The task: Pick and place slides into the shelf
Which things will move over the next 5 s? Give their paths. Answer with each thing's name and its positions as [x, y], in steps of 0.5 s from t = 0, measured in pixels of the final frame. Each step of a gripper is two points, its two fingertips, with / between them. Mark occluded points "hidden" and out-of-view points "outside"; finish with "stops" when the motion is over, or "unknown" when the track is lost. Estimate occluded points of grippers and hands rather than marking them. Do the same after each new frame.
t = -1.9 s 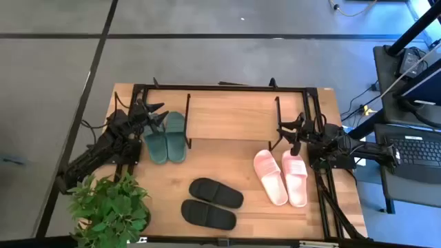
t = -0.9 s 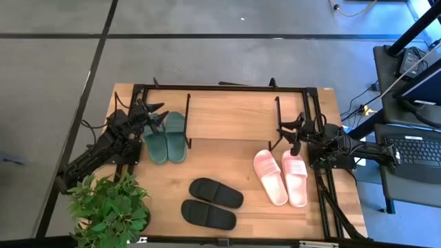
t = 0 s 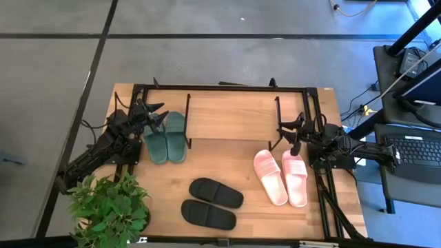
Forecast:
robot's right gripper: [277, 129]/[278, 124] [277, 129]/[278, 124] [277, 129]/[278, 124] [277, 129]/[278, 124] [282, 125]/[284, 118] [274, 126]/[275, 119] [281, 160]/[282, 155] [299, 180]/[300, 176] [299, 178]/[302, 170] [292, 189]/[295, 178] [297, 184]/[299, 175]

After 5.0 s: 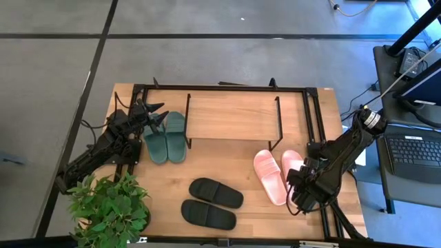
pink slide sandal: [295, 178] [295, 178] [295, 178] [295, 180] [295, 182] [284, 163] [271, 140] [257, 117] [260, 117] [267, 121] [263, 119]
pink slide sandal: [271, 177] [271, 177] [271, 177] [271, 177] [271, 177] [268, 178] [265, 180] [261, 182] stops
robot's right gripper: [297, 184]/[299, 175] [297, 177]/[299, 170] [297, 174]/[299, 167] [296, 168]/[298, 162] [297, 168]/[297, 168] [291, 184]/[291, 183] [265, 151]/[265, 150] [261, 104]/[262, 104] [263, 105]/[264, 105] [271, 108]/[271, 108] [267, 107]/[267, 107]

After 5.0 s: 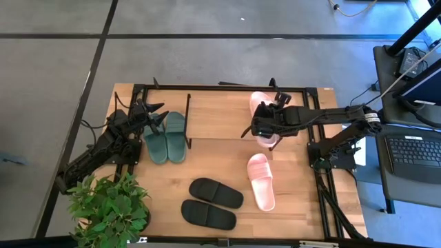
robot's right gripper: [267, 107]/[267, 107] [270, 110]/[270, 109] [272, 109]/[272, 108] [271, 110]/[272, 107] [271, 110]/[271, 107] [271, 110]/[271, 107] [269, 113]/[270, 105] [269, 115]/[270, 105] [268, 119]/[270, 108] [268, 166]/[268, 153] [263, 190]/[263, 179]

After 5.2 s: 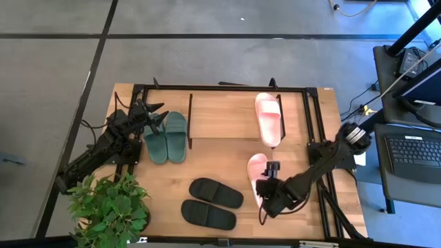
pink slide sandal: [261, 182] [261, 182] [261, 182] [261, 182] [262, 183] [258, 182] [243, 136] [244, 118] stops
robot's right gripper: [261, 186]/[261, 175] [262, 175]/[264, 165] [260, 176]/[262, 166] [258, 176]/[260, 167] [259, 172]/[259, 172] [254, 177]/[254, 177] [242, 124]/[242, 124] [242, 104]/[242, 104] [242, 110]/[242, 110] [243, 110]/[243, 110] [245, 106]/[245, 106]

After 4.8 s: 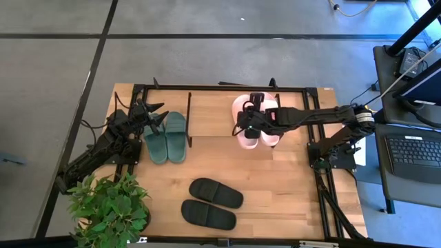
robot's right gripper: [244, 109]/[244, 109] [247, 107]/[247, 107] [248, 108]/[248, 106] [248, 109]/[248, 105] [248, 108]/[248, 105] [248, 108]/[249, 105] [248, 110]/[249, 104] [249, 108]/[251, 101] [249, 112]/[250, 105] [251, 116]/[252, 110] [249, 123]/[250, 116]

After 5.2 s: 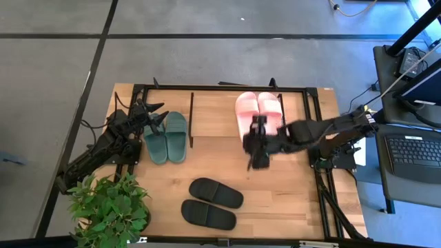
black slide sandal: [216, 193] [216, 193] [216, 193] [216, 193] [215, 192] [215, 191] [214, 189] [213, 189] [209, 180] [209, 160] [217, 139]
robot's right gripper: [244, 144]/[244, 136] [228, 185]/[226, 178] [222, 185]/[220, 178] [219, 187]/[216, 182] [216, 189]/[213, 184] [215, 189]/[212, 184] [211, 188]/[209, 182] [210, 183]/[210, 183] [206, 177]/[206, 177] [218, 134]/[218, 134] [227, 108]/[227, 108]

